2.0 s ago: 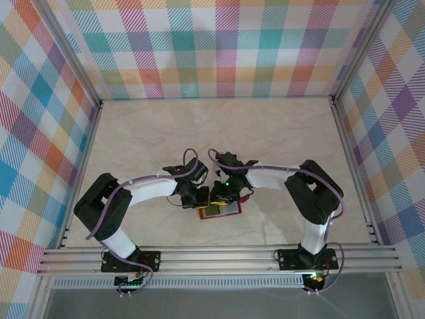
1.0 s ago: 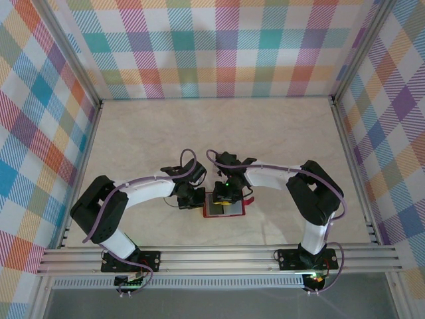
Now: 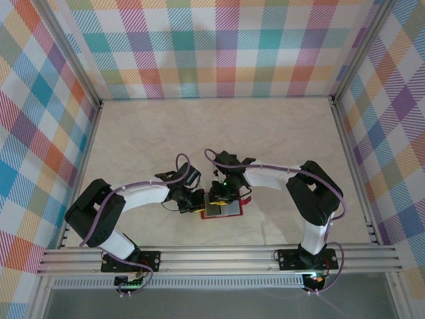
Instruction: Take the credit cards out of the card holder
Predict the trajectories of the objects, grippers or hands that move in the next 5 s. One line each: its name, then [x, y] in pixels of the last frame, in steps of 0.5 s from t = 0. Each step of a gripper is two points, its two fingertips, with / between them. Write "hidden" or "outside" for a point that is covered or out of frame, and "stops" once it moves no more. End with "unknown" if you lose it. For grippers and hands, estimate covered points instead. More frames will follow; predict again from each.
red card holder: [221, 205] [222, 205] [220, 205] [220, 205] [220, 205] [218, 205] [215, 206] stops
black credit card: [213, 205] [217, 204] [217, 204] [217, 204] [217, 204] [219, 201] [223, 197] [227, 193] [226, 178] [225, 162] [225, 157]
robot's left gripper: [203, 208]/[203, 208] [203, 208]/[203, 208] [201, 207]/[201, 207] [208, 202]/[209, 202] [209, 206]/[209, 206] [209, 206]/[209, 206] [206, 205]/[206, 205] [199, 206]/[201, 206] [195, 195]/[199, 195] [184, 197]/[188, 197] [182, 198]/[187, 197]
robot's right gripper: [212, 202]/[217, 203] [216, 203]/[223, 203] [216, 198]/[222, 199] [218, 201]/[224, 202] [217, 202]/[222, 203] [219, 201]/[220, 202] [224, 198]/[224, 198] [229, 190]/[230, 190] [233, 178]/[233, 178] [236, 158]/[236, 158] [230, 152]/[230, 151]

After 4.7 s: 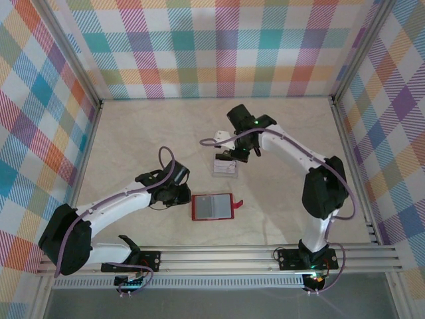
robot's left gripper: [183, 198]/[187, 197] [181, 197]/[186, 196] [178, 197]/[183, 196] [177, 199]/[182, 198] [181, 199]/[183, 199] [191, 200]/[192, 200] [194, 204]/[194, 204] stops
robot's right gripper: [234, 154]/[234, 153] [228, 151]/[228, 151] [227, 157]/[227, 156] [225, 154]/[226, 150] [224, 153]/[227, 148] [224, 170]/[227, 170] [217, 185]/[220, 186] [201, 202]/[204, 203] [200, 208]/[202, 208] [204, 207]/[209, 208] [213, 206]/[223, 206]

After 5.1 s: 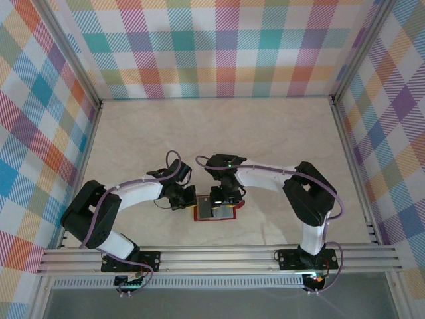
black credit card: [205, 208] [205, 208] [204, 209] [204, 209] [205, 209] [207, 209] [207, 208] [208, 208] [207, 208] [207, 207] [214, 204]
robot's right gripper: [216, 207]/[226, 206] [224, 206]/[234, 205] [225, 204]/[233, 202] [206, 205]/[209, 205] [205, 207]/[208, 207] [209, 206]/[213, 206] [211, 206]/[216, 206] [211, 207]/[216, 207] [209, 207]/[213, 208] [210, 206]/[212, 206] [220, 203]/[220, 203]

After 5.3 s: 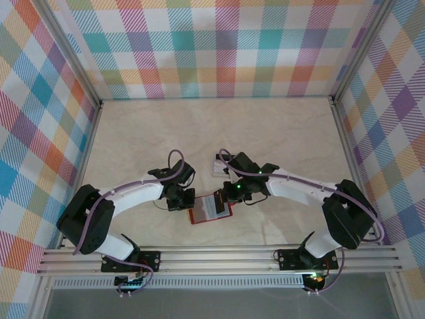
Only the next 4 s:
black credit card: [218, 201] [228, 183] [231, 162] [227, 155] stops
robot's left gripper: [190, 207]/[190, 207] [185, 198]/[188, 198] [181, 197]/[187, 196] [181, 199]/[188, 198] [181, 200]/[188, 198] [180, 201]/[186, 199] [178, 198]/[186, 197] [153, 178]/[176, 173] [123, 163]/[146, 156]
robot's right gripper: [223, 200]/[223, 200] [231, 183]/[232, 183] [237, 161]/[237, 161] [232, 152]/[232, 152] [231, 152]/[231, 152] [229, 158]/[229, 156] [231, 142]/[233, 134] [251, 161]/[267, 144] [278, 164]/[301, 161]

